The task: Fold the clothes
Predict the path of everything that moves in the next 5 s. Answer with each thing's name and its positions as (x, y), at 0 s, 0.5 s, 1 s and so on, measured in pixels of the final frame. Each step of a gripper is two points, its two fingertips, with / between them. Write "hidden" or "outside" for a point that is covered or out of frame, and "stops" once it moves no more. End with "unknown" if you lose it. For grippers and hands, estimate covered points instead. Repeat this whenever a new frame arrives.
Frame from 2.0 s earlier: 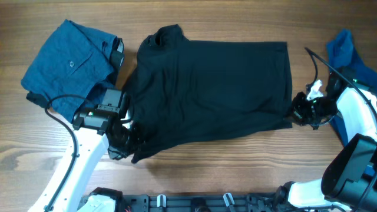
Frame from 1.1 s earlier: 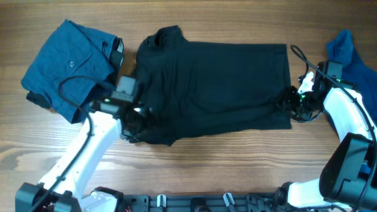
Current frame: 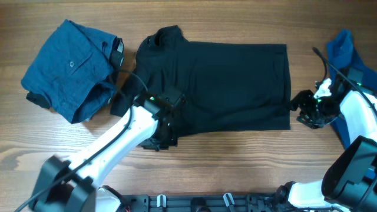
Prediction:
black polo shirt: (204, 87) (204, 87) (204, 87) (204, 87) (206, 88) (209, 81) stops
robot's left gripper: (163, 148)/(163, 148) (162, 147)/(162, 147) (164, 145)/(164, 145) (163, 146)/(163, 146) (157, 150)/(157, 150) (162, 102)/(162, 102) (141, 93)/(162, 94) (156, 113)/(168, 114) (161, 118)/(161, 118) (138, 78)/(138, 78) (137, 73)/(138, 73)
robot's right gripper: (286, 107)/(297, 117) (277, 111)/(283, 117) (277, 104)/(286, 111) (274, 118)/(274, 118) (304, 116)/(304, 116) (302, 95)/(302, 96) (297, 96)/(297, 96) (297, 96)/(297, 96) (297, 96)/(297, 96) (297, 95)/(297, 95) (300, 85)/(300, 86)

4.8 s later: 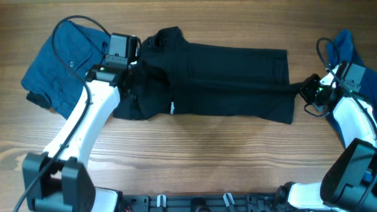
black polo shirt: (207, 79) (207, 79) (209, 79) (211, 79) (219, 86) (225, 90) stops
robot's left gripper: (135, 70)/(135, 70) (133, 78)/(141, 78) (141, 119)/(155, 117) (146, 116)/(146, 116) (141, 122)/(141, 122) (131, 124)/(132, 123) (147, 67)/(162, 67) (165, 48)/(179, 51) (165, 51)/(165, 51) (162, 51)/(162, 51) (164, 54)/(164, 54)
robot's right gripper: (300, 87)/(300, 87) (300, 84)/(302, 86) (291, 107)/(300, 117) (281, 108)/(289, 117) (300, 122)/(301, 122) (308, 117)/(317, 129) (317, 78)/(323, 87) (294, 74)/(302, 81) (303, 61)/(311, 68) (304, 45)/(313, 54) (294, 56)/(298, 58)

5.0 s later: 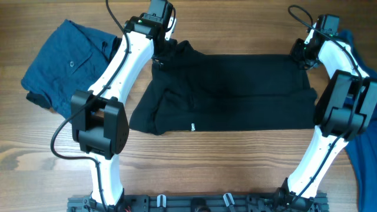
black polo shirt: (225, 90) (225, 96) (225, 102) (225, 107) stops
robot's left gripper: (164, 54)/(164, 54) (162, 59)/(162, 59) (156, 91)/(156, 91) (158, 104)/(158, 104) (153, 101)/(167, 102) (182, 99)/(186, 101) (195, 123)/(197, 124) (181, 86)/(181, 86) (183, 99)/(183, 99) (193, 125)/(194, 125) (188, 94)/(188, 94)
robot's right gripper: (294, 56)/(298, 58) (302, 56)/(302, 56) (313, 89)/(313, 89) (315, 97)/(317, 97) (306, 86)/(328, 96) (302, 89)/(318, 102) stops

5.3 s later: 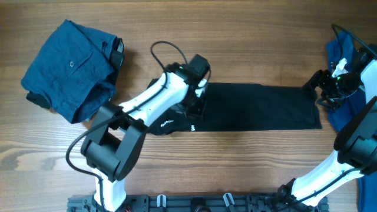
black polo shirt: (225, 107) (225, 107) (225, 107) (223, 107) (238, 102) (216, 106) (212, 106) stops
robot's left gripper: (196, 116)/(196, 116) (177, 103)/(177, 103) (165, 96)/(165, 96) (166, 93)/(166, 93) (160, 91)/(160, 91) (148, 84)/(148, 84) (148, 84)/(148, 84) (148, 83)/(149, 83) (148, 83)/(149, 83) (147, 83)/(150, 83) (174, 92)/(176, 92)
robot's right gripper: (303, 88)/(317, 100) (310, 84)/(329, 94) (305, 99)/(320, 108) (298, 105)/(299, 106) (315, 79)/(316, 79) (250, 92)/(250, 92) (218, 89)/(225, 89) (217, 101)/(232, 97) (223, 111)/(223, 111) (207, 118)/(209, 117) (246, 88)/(249, 88)

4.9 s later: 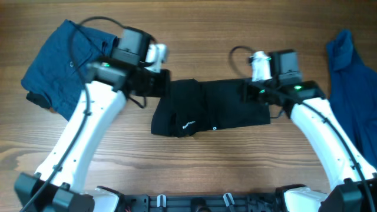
black polo shirt: (211, 106) (213, 106) (215, 106) (204, 105) (172, 103) (167, 103) (167, 103) (167, 100) (170, 101) (168, 101) (176, 107)
robot's left gripper: (170, 89)/(170, 89) (146, 114)/(168, 105) (169, 116)/(186, 109) (176, 116)/(176, 116) (158, 94)/(159, 94) (163, 92)/(164, 93) (171, 104)/(183, 108) (164, 80)/(165, 80) (199, 113)/(199, 113) (179, 87)/(179, 87) (196, 116)/(196, 116)
robot's right gripper: (240, 88)/(241, 88) (254, 86)/(265, 89) stops

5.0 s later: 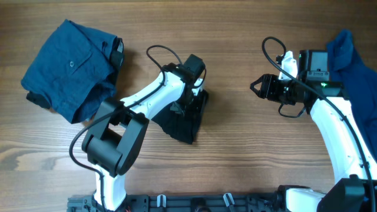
black polo shirt: (176, 107) (176, 107) (160, 90) (133, 63) (109, 43) (93, 50) (78, 58) (72, 61) stops
robot's left gripper: (196, 116)/(196, 116) (137, 81)/(162, 77) (161, 101)/(178, 100) (176, 102)/(177, 102) (75, 48)/(77, 47) (38, 85)/(59, 68) (50, 63)/(82, 60) (62, 107)/(106, 108) stops
robot's right gripper: (252, 86)/(264, 89) (252, 85)/(264, 88) (252, 86)/(264, 89) (252, 86)/(264, 89) (252, 87)/(264, 91) (252, 91)/(264, 94) (258, 61)/(273, 59) (264, 94)/(295, 78) (257, 93)/(287, 78) (251, 131)/(283, 111) (243, 130)/(270, 112)

